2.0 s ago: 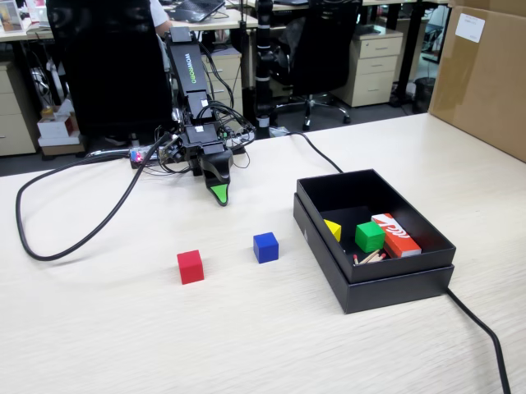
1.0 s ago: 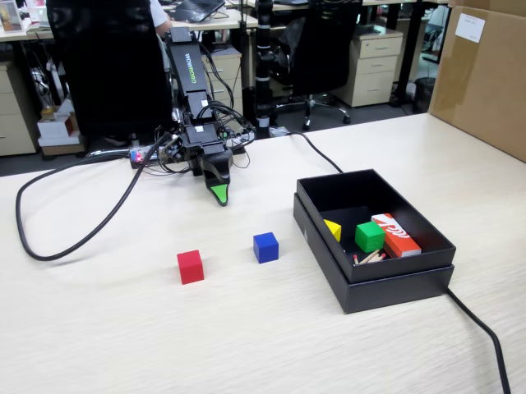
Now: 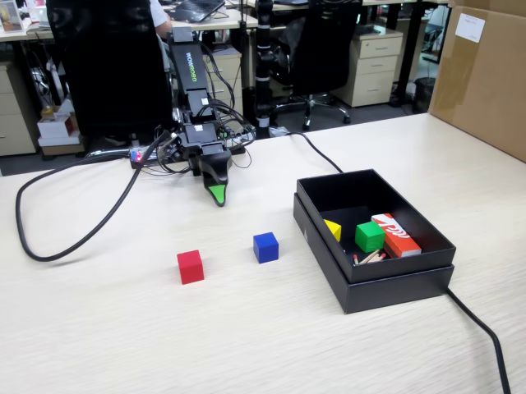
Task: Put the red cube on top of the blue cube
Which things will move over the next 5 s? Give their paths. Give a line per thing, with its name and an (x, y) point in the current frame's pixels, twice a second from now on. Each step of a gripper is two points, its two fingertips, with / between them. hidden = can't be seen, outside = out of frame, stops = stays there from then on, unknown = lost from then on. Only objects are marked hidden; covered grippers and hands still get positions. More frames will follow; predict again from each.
red cube: (191, 267) (191, 267) (191, 267) (191, 267) (191, 267) (191, 267) (190, 263) (193, 221) (232, 185) (252, 200) (263, 221)
black robot gripper: (221, 206)/(220, 204) (204, 211)/(204, 209) (189, 222)/(190, 219) (184, 259)/(187, 246) (183, 273)/(187, 254) (187, 277)/(189, 258) (187, 276)/(189, 259) (191, 234)/(192, 219) (232, 197)/(228, 185) (253, 211)/(247, 199) (263, 234)/(257, 220)

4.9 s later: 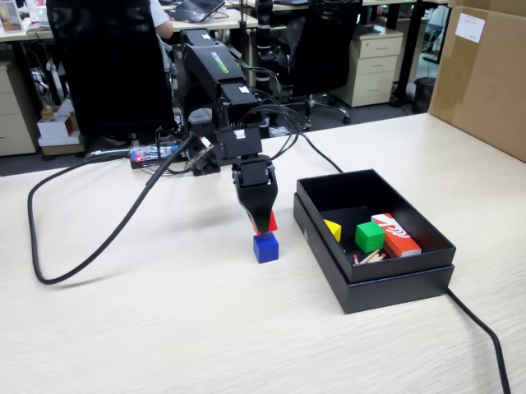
black robot gripper: (263, 233)/(257, 220) (264, 236)/(258, 222) (264, 238)/(259, 224) (264, 241)/(258, 226) (263, 243)/(256, 227) (262, 239)/(255, 224) (261, 231)/(254, 218) (239, 193)/(235, 190) (223, 179)/(222, 180) (217, 199)/(217, 197) (215, 207)/(215, 204)

